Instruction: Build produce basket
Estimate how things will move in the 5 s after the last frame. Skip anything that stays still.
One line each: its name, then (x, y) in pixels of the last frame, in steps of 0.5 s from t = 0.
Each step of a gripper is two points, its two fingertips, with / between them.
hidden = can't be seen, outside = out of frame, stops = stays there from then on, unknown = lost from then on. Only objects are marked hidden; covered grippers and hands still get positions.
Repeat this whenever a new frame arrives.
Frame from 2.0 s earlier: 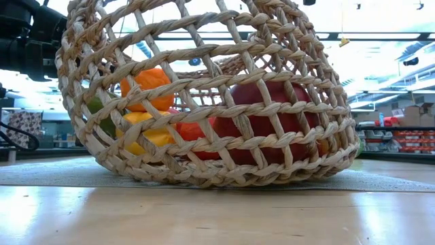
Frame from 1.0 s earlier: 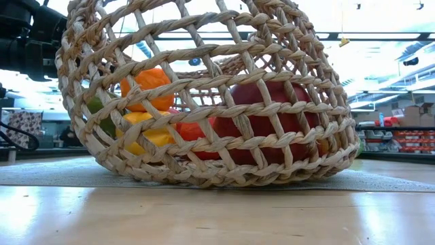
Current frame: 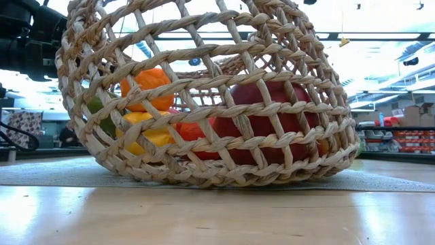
bright red apple: hidden hidden hidden hidden hidden hidden hidden (171, 57) (170, 57) (169, 57) (183, 60)
robot's right gripper: outside outside outside outside outside outside (160, 36)/(170, 46) (178, 58)/(185, 65) (182, 14)/(188, 27) (168, 37)/(173, 38) (197, 69)/(189, 63)

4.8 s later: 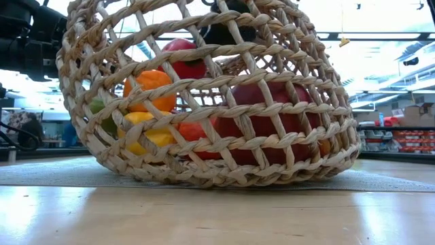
bright red apple: (182, 61) (185, 59) (203, 92) (201, 107) (199, 122) (198, 131) stops
orange: (150, 94) (144, 89) (143, 88) (138, 105) (133, 121) (130, 131) stops
robot's right gripper: (187, 68)/(184, 61) (194, 65)/(186, 60) (187, 59)/(182, 55) (193, 11)/(200, 12) outside/(249, 1) outside (258, 41)/(275, 41) (287, 84)/(304, 82) (307, 110)/(328, 106) (312, 130)/(334, 126) (312, 131)/(332, 123)

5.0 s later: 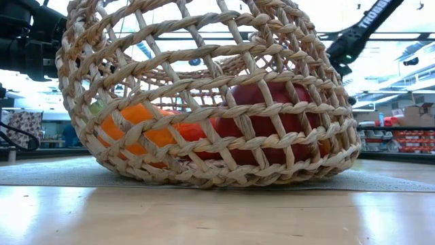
robot's right gripper: (312, 131)/(332, 123) (336, 137)/(347, 127) (355, 150)/(355, 137) (355, 154)/(352, 142) (344, 143)/(341, 131) (286, 100)/(295, 96) outside/(234, 14) outside outside/(168, 6) (163, 30)/(174, 15) (174, 36)/(177, 10)

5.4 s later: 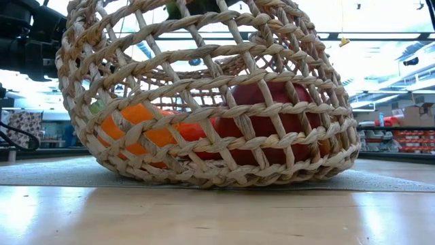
robot's right gripper: (166, 27)/(181, 16) (153, 0)/(177, 29) outside/(155, 12) outside outside outside outside outside outside outside outside

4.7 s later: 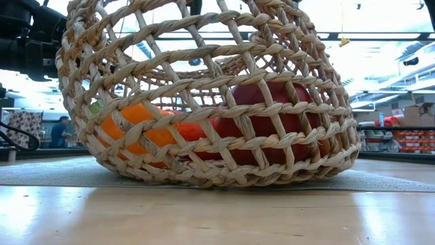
woven basket: (207, 87) (207, 87) (207, 87) (207, 87) (208, 86) (209, 78) (200, 69) (177, 87) stops
bright red apple: (198, 131) (198, 131) (198, 131) (198, 131) (200, 131) hidden (228, 97) (235, 120) stops
green pear: hidden hidden hidden (187, 0) (183, 1) (188, 16) (190, 14) (191, 14) (192, 11) (192, 8) (187, 10)
orange: (130, 131) (130, 131) (130, 131) (130, 131) (131, 131) (128, 126) (107, 100) (93, 139) (88, 139) stops
large dark red fruit: (268, 125) (268, 125) (268, 125) (268, 125) (269, 125) (233, 112) (187, 71) (165, 112) (155, 108) (144, 109) (142, 109)
robot's right gripper: outside outside outside (167, 16)/(185, 8) (170, 34)/(177, 28) (162, 32)/(175, 44) (156, 13)/(175, 35) (172, 41)/(185, 46) (168, 37)/(179, 46) (165, 31)/(179, 54) (162, 0)/(177, 43)

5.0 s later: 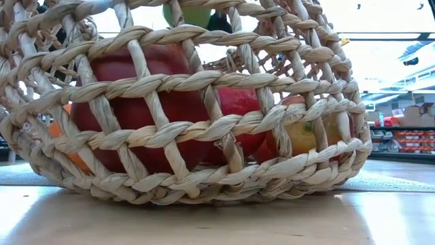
green pear: (187, 10) (182, 4) (186, 2) (194, 2) (185, 2) (177, 3) (169, 7) (163, 20) (159, 27) hidden hidden
robot's left gripper: (117, 71)/(116, 71) (117, 72)/(116, 72) (117, 72)/(116, 72) (117, 72)/(116, 72) (117, 72)/(116, 72) (109, 10)/(107, 8) (139, 25)/(139, 23) (170, 28)/(170, 26) (166, 6)/(165, 4) outside (147, 5)/(146, 2)
robot's right gripper: (162, 0)/(177, 43) outside/(165, 26) outside/(173, 36) outside/(186, 26) outside/(182, 13) outside/(160, 6) (130, 6)/(158, 34) (129, 26)/(157, 51) (139, 37)/(166, 60) (171, 54)/(193, 65) outside

